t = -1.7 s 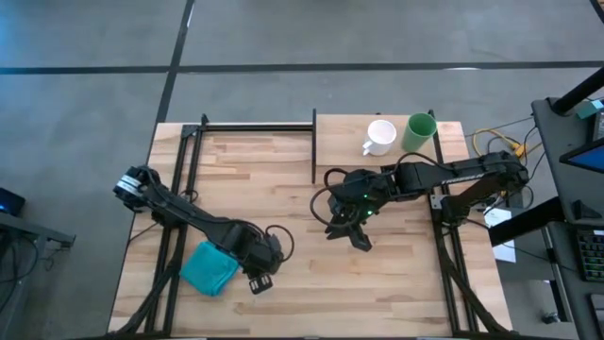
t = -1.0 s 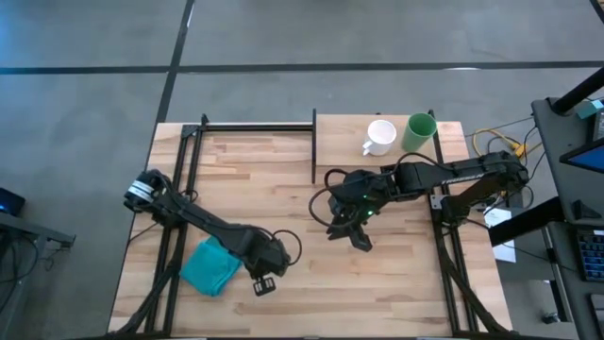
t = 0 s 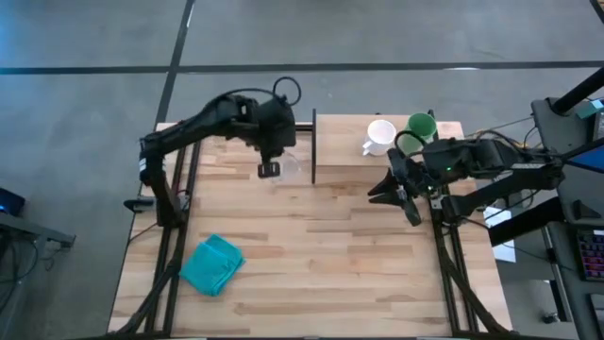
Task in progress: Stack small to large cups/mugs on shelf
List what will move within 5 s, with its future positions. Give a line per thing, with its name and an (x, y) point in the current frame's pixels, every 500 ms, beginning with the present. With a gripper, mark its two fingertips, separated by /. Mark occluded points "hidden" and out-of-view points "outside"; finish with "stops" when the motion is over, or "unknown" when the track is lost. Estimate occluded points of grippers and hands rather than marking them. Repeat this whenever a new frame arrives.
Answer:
clear glass mug: (285, 168) (299, 156) (313, 144) (317, 148) (324, 147) (325, 146) (327, 145) (329, 144) (329, 141) (330, 138) (333, 135)
robot's left gripper: (284, 152)/(284, 152) (304, 139)/(304, 139) (313, 127)/(313, 127) (313, 134)/(313, 134) (318, 131)/(318, 131) (318, 131)/(318, 131) (319, 132)/(319, 132) (322, 133)/(322, 133) (320, 128)/(320, 128) (327, 112)/(329, 119) (329, 109)/(332, 117)
robot's right gripper: (370, 200)/(369, 195) (365, 175)/(366, 170) (361, 173)/(363, 169) (341, 176)/(343, 171) (327, 171)/(330, 167) (323, 166)/(326, 162) (323, 161)/(326, 158) (326, 156)/(326, 156) (326, 156)/(326, 156) (327, 153)/(327, 153) (325, 148)/(326, 147)

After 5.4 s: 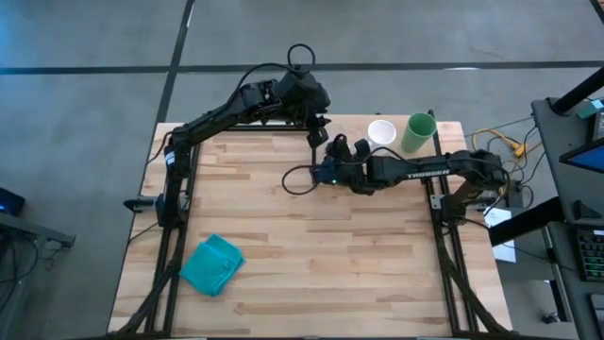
robot's left gripper: (326, 111)/(330, 119) (324, 112)/(328, 120) (321, 114)/(324, 122) (321, 114)/(324, 122) (320, 113)/(323, 121) (319, 114)/(322, 122) (315, 119)/(318, 126) (321, 125)/(323, 133) stops
robot's right gripper: (327, 149)/(327, 149) (326, 150)/(327, 149) (325, 149)/(329, 147) (323, 148)/(328, 146) (323, 149)/(328, 147) (324, 157)/(329, 154) (327, 182)/(331, 178) (343, 200)/(343, 199) (344, 176)/(344, 176) (339, 159)/(339, 159) (342, 149)/(342, 149)

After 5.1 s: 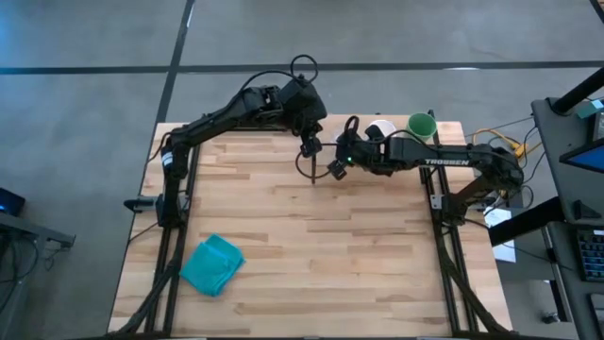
robot's left gripper: (321, 128)/(321, 128) (321, 127)/(321, 127) (320, 129)/(320, 129) (316, 124)/(316, 124) (306, 119)/(306, 119) (267, 115)/(267, 115) (247, 116)/(247, 116) (241, 129)/(241, 129) (256, 158)/(256, 158) (245, 176)/(245, 176) (232, 181)/(232, 181)
robot's right gripper: (342, 148)/(342, 148) (334, 155)/(334, 155) (329, 152)/(329, 152) (330, 145)/(330, 145) (325, 153)/(325, 153) (344, 168)/(344, 168) (380, 166)/(380, 166) (389, 172)/(389, 172) (391, 194)/(391, 194) (401, 194)/(401, 194) (401, 197)/(401, 196)

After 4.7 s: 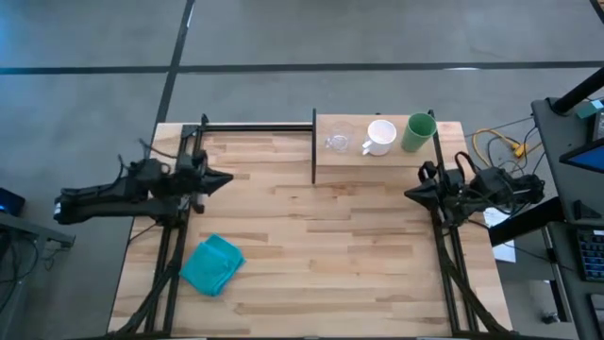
robot's left gripper: (235, 177)/(235, 177) (232, 184)/(232, 184) (238, 189)/(238, 189) (241, 193)/(241, 193) (243, 194)/(243, 194) stops
robot's right gripper: (404, 194)/(404, 194) (399, 198)/(399, 198) (391, 203)/(391, 203) stops

